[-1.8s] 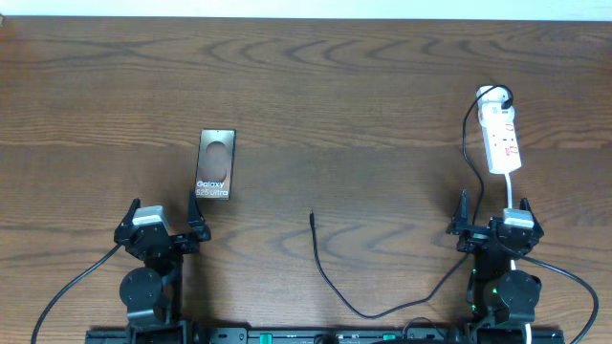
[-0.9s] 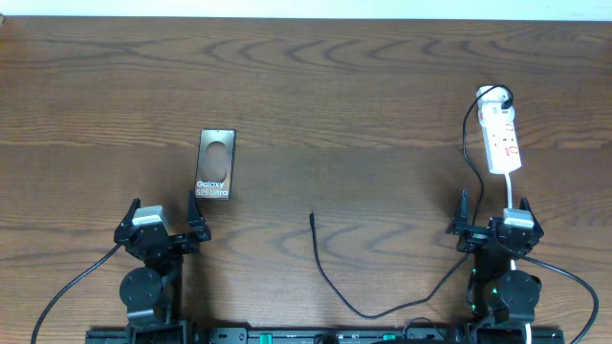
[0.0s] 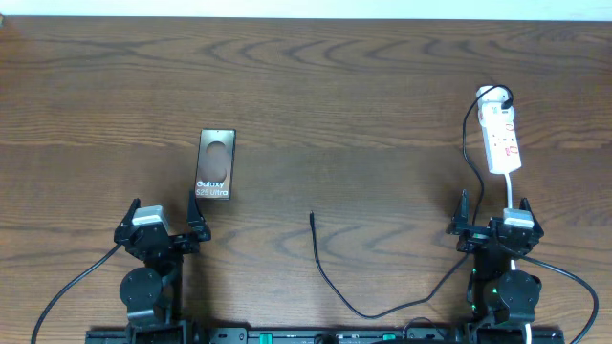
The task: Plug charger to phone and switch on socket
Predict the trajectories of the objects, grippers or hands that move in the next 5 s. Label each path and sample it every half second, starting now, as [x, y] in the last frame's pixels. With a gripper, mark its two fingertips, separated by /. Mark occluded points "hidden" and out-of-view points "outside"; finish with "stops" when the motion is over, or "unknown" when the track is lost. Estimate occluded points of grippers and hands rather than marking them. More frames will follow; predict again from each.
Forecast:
robot's left gripper: [140, 200]/[193, 194] [140, 200]/[193, 194] [140, 200]/[193, 194] [140, 200]/[193, 194] [140, 200]/[193, 194] [132, 178]/[187, 173] [142, 132]/[194, 127] [156, 137]/[202, 132] [160, 138]/[200, 134] [162, 145]/[209, 142] [176, 154]/[221, 153]

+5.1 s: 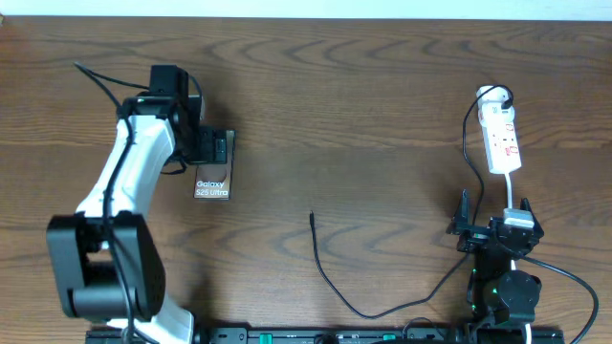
robot's left gripper: [178, 155]/[223, 154] [184, 159]/[227, 158] [192, 156]/[234, 157] [194, 160]/[235, 162] [194, 157]/[236, 158] [194, 158]/[235, 159] [194, 162]/[236, 164] [197, 166]/[238, 167] stops

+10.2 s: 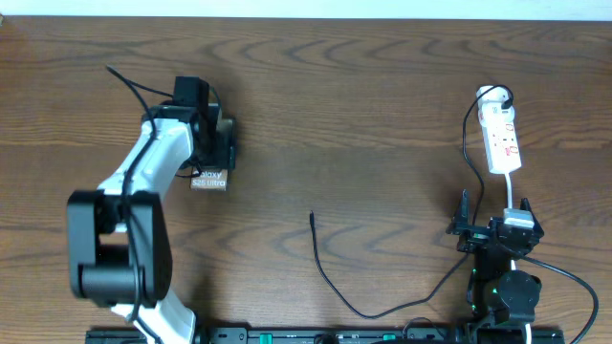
Galaxy smartphone: [212, 154] [208, 148] [207, 160] [207, 171] [208, 178] stops
robot's left gripper: [197, 156]/[230, 158] [207, 139]/[241, 139] [193, 155]/[227, 152] [192, 182]/[225, 180] [193, 183]/[225, 182] [193, 184]/[225, 183] [193, 187]/[226, 186] [191, 187]/[228, 185] stops

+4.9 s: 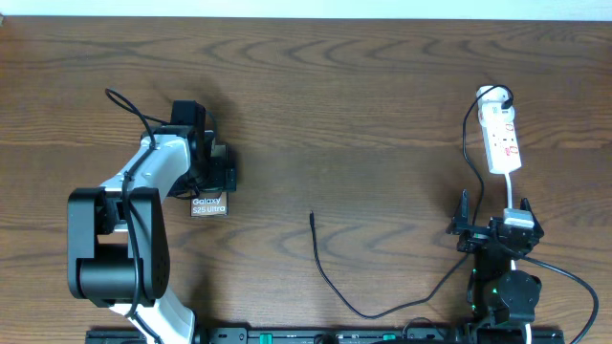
Galaxy smartphone: [209, 181] [209, 181] [209, 181] [209, 181] [207, 180] [207, 180] [208, 175] [210, 171] [211, 167] [210, 169] [213, 179]
robot's left gripper: [190, 188]/[231, 186] [190, 188]/[232, 186] [190, 188]/[232, 186] [190, 188]/[230, 186] [193, 188]/[227, 186] [194, 187]/[226, 186] [194, 187]/[226, 186] [196, 188]/[228, 186] [197, 173]/[230, 172] [196, 175]/[229, 174] [200, 186]/[231, 184]

